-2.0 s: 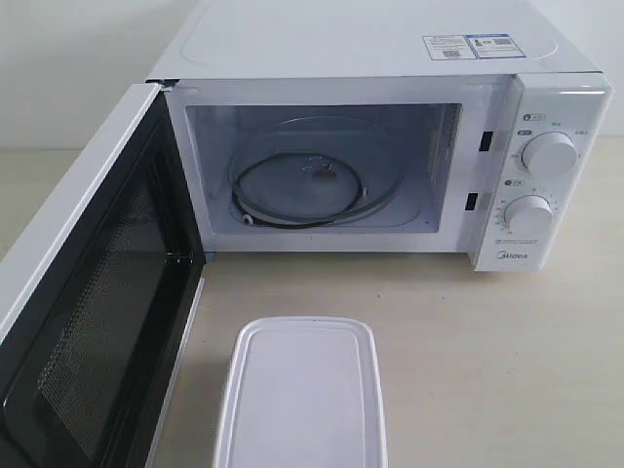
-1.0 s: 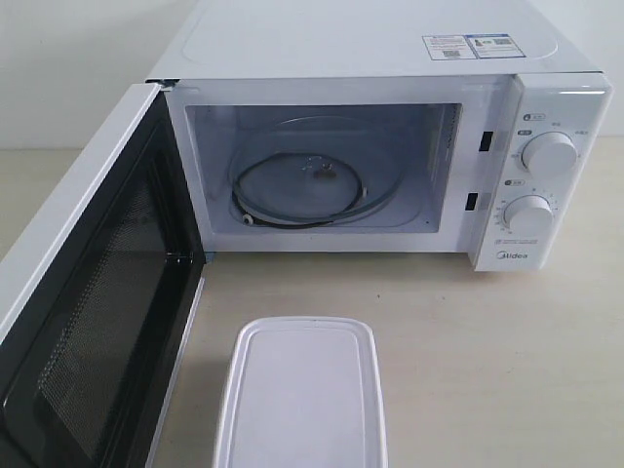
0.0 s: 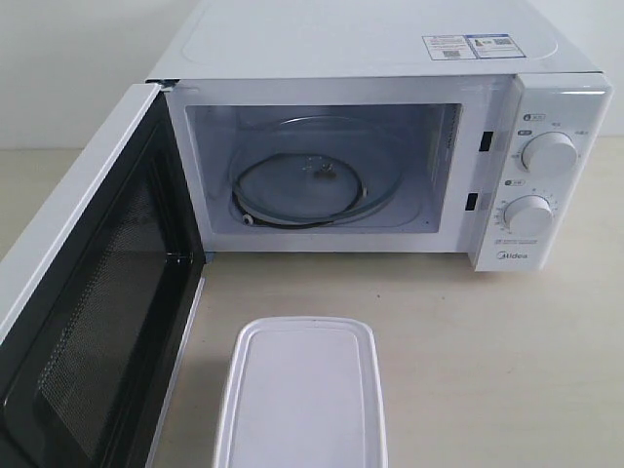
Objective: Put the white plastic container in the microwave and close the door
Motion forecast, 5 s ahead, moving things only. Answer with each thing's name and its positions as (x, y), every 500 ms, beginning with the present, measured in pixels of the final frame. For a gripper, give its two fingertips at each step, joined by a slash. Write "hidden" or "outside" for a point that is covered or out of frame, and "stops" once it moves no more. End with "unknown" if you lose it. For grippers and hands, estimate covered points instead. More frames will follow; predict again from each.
robot's right gripper: outside outside outside outside (474, 255)/(474, 255) (419, 374)/(420, 374) (387, 369)/(387, 369) (355, 407)/(355, 407) (398, 421)/(399, 421) (386, 419)/(389, 420) (351, 406)/(381, 422)

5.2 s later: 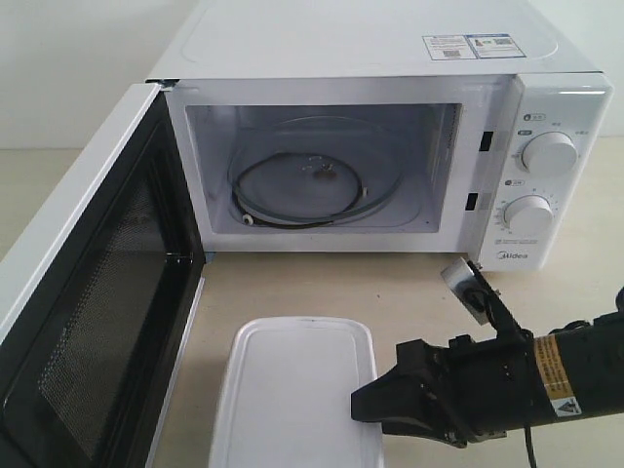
white plastic container: (296, 410) (286, 417) (277, 363) (252, 292) (316, 226) (327, 187) (330, 179) (332, 170) (333, 167) stops
robot's right gripper: (351, 407)/(374, 421) (356, 417)/(361, 420) (348, 354)/(352, 359) (308, 295)/(312, 301) (375, 255)/(378, 262) (358, 212)/(362, 219) (344, 179)/(347, 186) (345, 172)/(347, 182) (305, 167)/(323, 199) (283, 205)/(284, 205) (285, 186)/(285, 186)

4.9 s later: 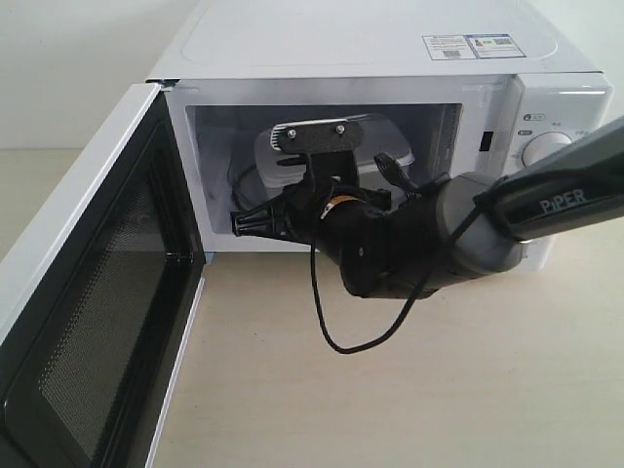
robot's right gripper: (286, 195)/(286, 195) (282, 201)/(282, 201) (270, 225)/(270, 224) (308, 228)/(308, 228) (312, 215)/(312, 215) (416, 174)/(417, 174) outside outside outside outside outside

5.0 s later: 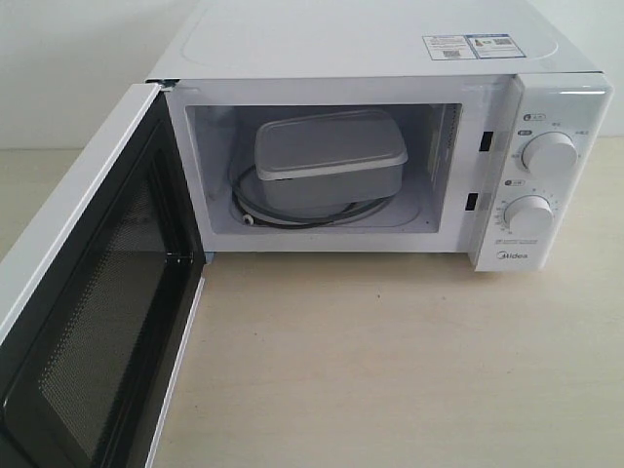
microwave door: (99, 307) (99, 307) (99, 307) (99, 307) (99, 307) (99, 307) (100, 307) (195, 294) (321, 229) (342, 208) (342, 214)
robot's left gripper: outside outside outside outside outside outside outside (104, 275)/(107, 275) (242, 162)/(245, 162) (244, 166)/(247, 166) (241, 160)/(244, 161)

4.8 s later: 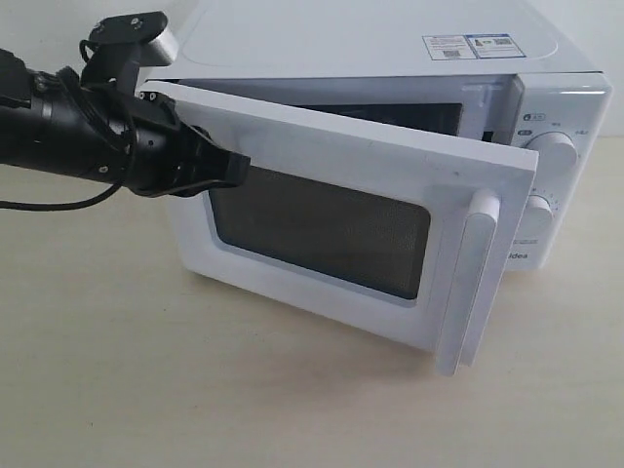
microwave door: (343, 220) (340, 207) (337, 194) (334, 185) (334, 185) (334, 185) (334, 185) (334, 185) (334, 184) (332, 181) (330, 177)
robot's left gripper: (246, 172)/(249, 173) (236, 149)/(239, 149) (243, 163)/(246, 164) (194, 174)/(197, 175) (114, 180)/(117, 181) (104, 164)/(108, 165) (106, 166)/(110, 167) (116, 177)/(119, 178) stops
robot's right gripper: outside outside outside outside outside outside (605, 85)/(606, 85) (438, 123)/(438, 123) (460, 149)/(461, 149) (421, 111)/(421, 111) (451, 131)/(452, 131)

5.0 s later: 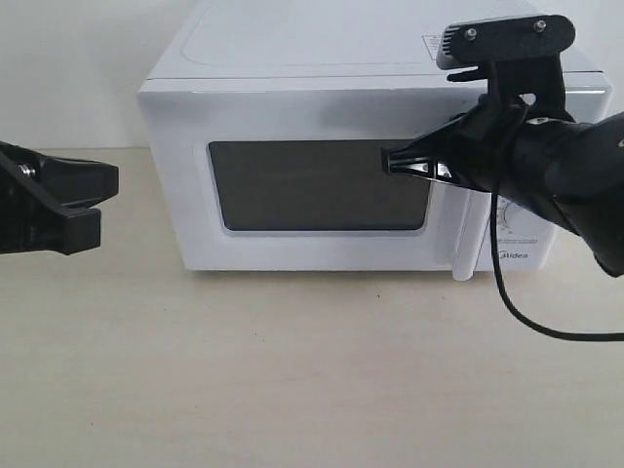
robot's right gripper: (450, 133)/(450, 133) (416, 86)/(416, 86) (428, 89)/(429, 89) (437, 75)/(437, 74) outside outside outside outside outside outside outside

